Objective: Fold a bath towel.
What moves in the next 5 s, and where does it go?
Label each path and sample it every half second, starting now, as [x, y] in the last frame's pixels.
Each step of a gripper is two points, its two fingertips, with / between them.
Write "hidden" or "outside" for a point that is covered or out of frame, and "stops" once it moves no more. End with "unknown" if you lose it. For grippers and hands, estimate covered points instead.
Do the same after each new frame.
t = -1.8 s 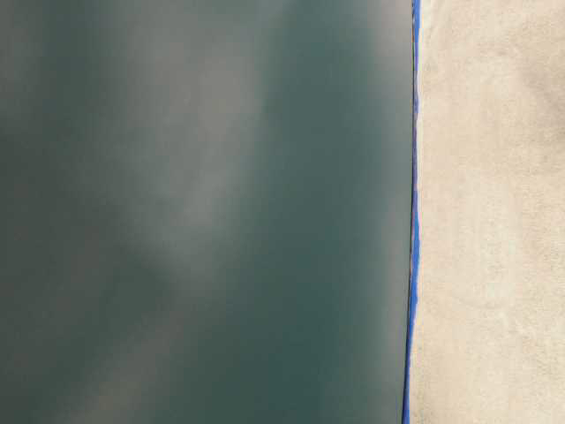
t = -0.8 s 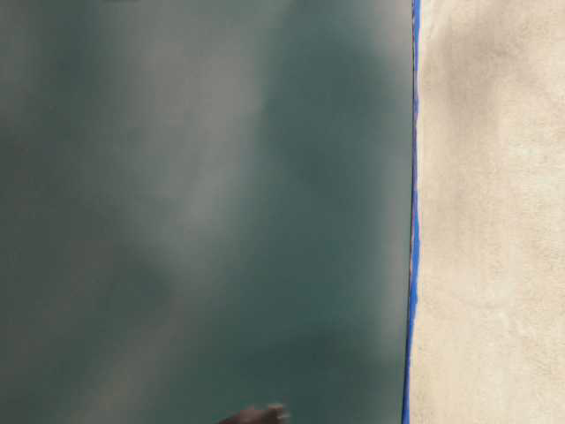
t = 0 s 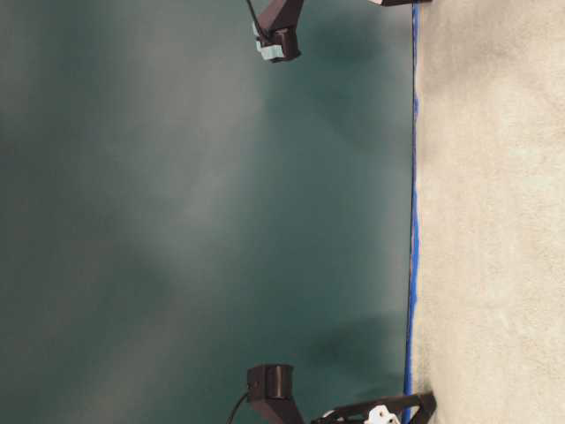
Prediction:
pale green bath towel: [491, 215] [490, 215] [454, 212] [491, 210] [538, 200] [553, 184] [559, 169] [560, 190] [560, 190] [560, 190] [559, 198]

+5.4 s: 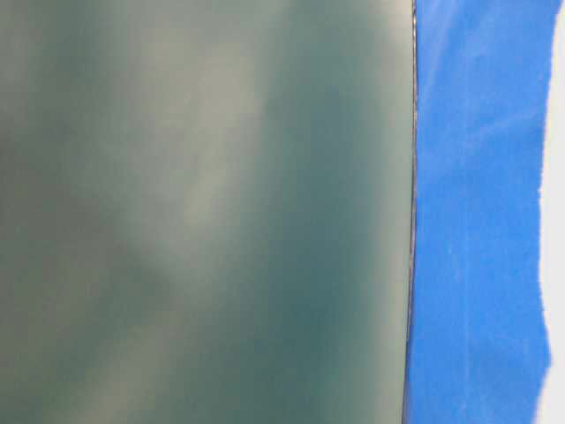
pale green bath towel: [554, 225] [398, 215] [335, 228] [275, 221] [351, 212] [431, 203] [485, 197] [496, 198] stops
right gripper: outside outside [185, 22]/[180, 17] outside outside outside [362, 119]/[359, 114] [362, 85]/[358, 81] [384, 5]/[380, 2] [445, 2]/[438, 0] [457, 1]/[452, 0]

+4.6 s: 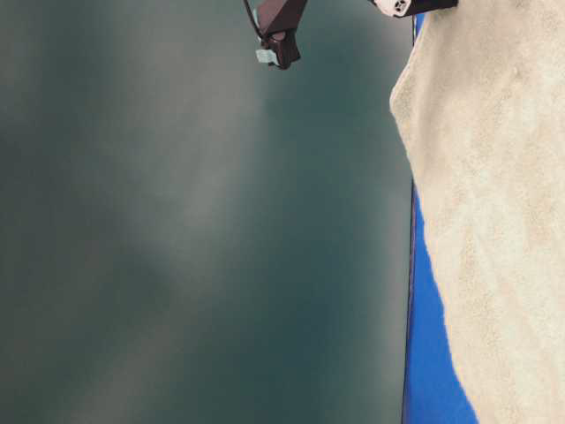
pale green bath towel: [496, 198] [495, 197] [490, 191] [484, 186] [496, 227] [504, 255] [501, 256] [498, 257] stops
right gripper: [457, 2]/[450, 0] [457, 1]/[453, 0] [438, 50]/[433, 46] [418, 100]/[413, 93] [478, 235]/[472, 227] [510, 309]/[504, 300] [453, 213]/[450, 203] [397, 116]/[395, 107] [374, 73]/[373, 65] [377, 70]/[377, 62] [379, 66]/[380, 59]

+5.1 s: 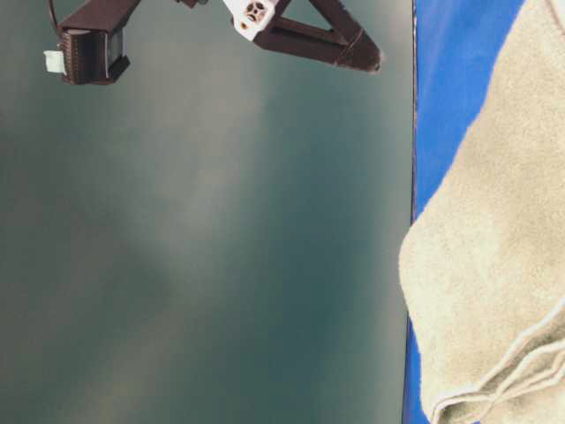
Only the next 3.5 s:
pale green bath towel: [497, 257] [497, 257] [497, 257] [497, 257] [480, 250] [479, 237] [482, 228] [479, 230]
left gripper: outside outside outside outside [409, 184]/[395, 162] [418, 152]/[397, 133] [425, 149]/[380, 138] [333, 162]/[294, 155]
right gripper: [380, 65]/[380, 58] [384, 62]/[385, 55] [387, 59]/[389, 52] [384, 23]/[387, 15] outside outside outside outside

